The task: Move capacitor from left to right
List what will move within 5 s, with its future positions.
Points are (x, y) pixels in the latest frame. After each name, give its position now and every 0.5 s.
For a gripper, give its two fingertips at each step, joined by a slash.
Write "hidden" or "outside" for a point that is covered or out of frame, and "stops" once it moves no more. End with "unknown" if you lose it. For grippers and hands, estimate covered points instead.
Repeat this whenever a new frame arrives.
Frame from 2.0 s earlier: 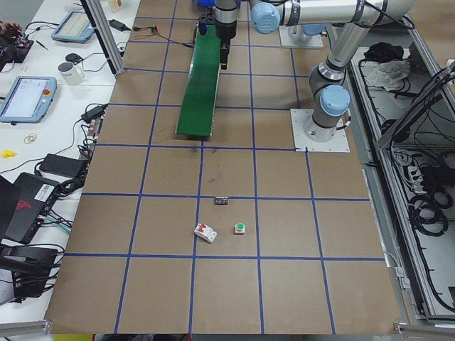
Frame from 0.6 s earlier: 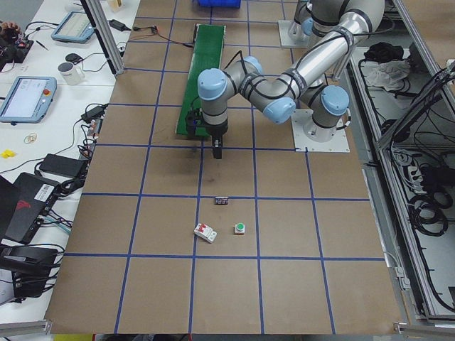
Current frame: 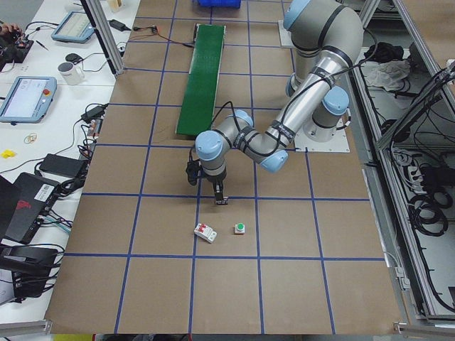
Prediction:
small dark capacitor: (221, 201) (221, 201) (219, 195) (217, 188) (215, 182) (207, 157) (198, 132) (192, 114) (193, 116) (195, 114) (196, 106)
robot's left gripper: (221, 196)/(219, 176) (223, 204)/(220, 185) (225, 207)/(222, 190) (225, 204)/(224, 196) (217, 184)/(217, 178) (197, 121)/(198, 115) (195, 111)/(196, 106) (194, 119)/(195, 113) (196, 123)/(197, 117) (200, 113)/(202, 99) (212, 97)/(214, 81)

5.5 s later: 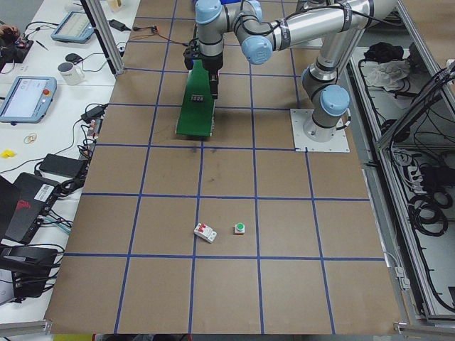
small dark capacitor: (197, 98) (198, 92) (199, 86) (201, 80) (202, 74) (203, 67) hidden hidden hidden hidden hidden
robot's right gripper: (215, 5)/outside (209, 28)/(208, 20) (209, 31)/(209, 25) (210, 32)/(210, 26) (210, 32)/(210, 27) (210, 32)/(210, 26) (209, 31)/(209, 26) (209, 31)/(208, 26) (209, 32)/(209, 26) (209, 33)/(210, 27) (210, 36)/(211, 29)

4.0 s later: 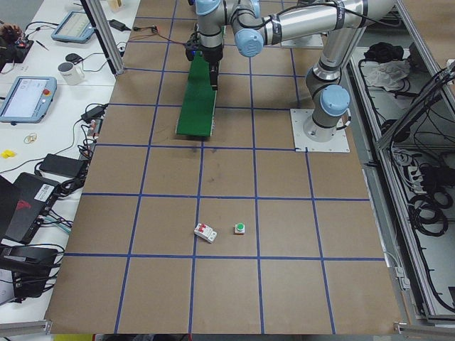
robot's right gripper: (209, 32)/(209, 26) (209, 33)/(210, 27) (210, 36)/(211, 29) (210, 38)/(212, 32) (211, 37)/(211, 31) (208, 25)/(208, 22) outside outside outside outside outside

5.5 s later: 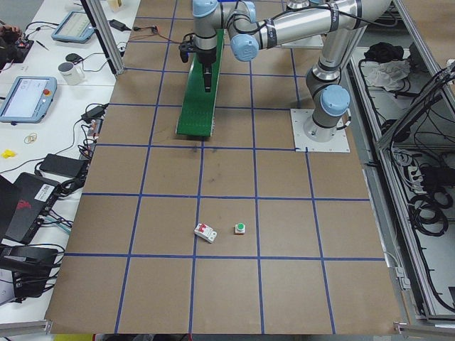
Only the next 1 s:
robot's left gripper: (208, 92)/(207, 78) (208, 90)/(207, 76) (213, 78)/(213, 64)

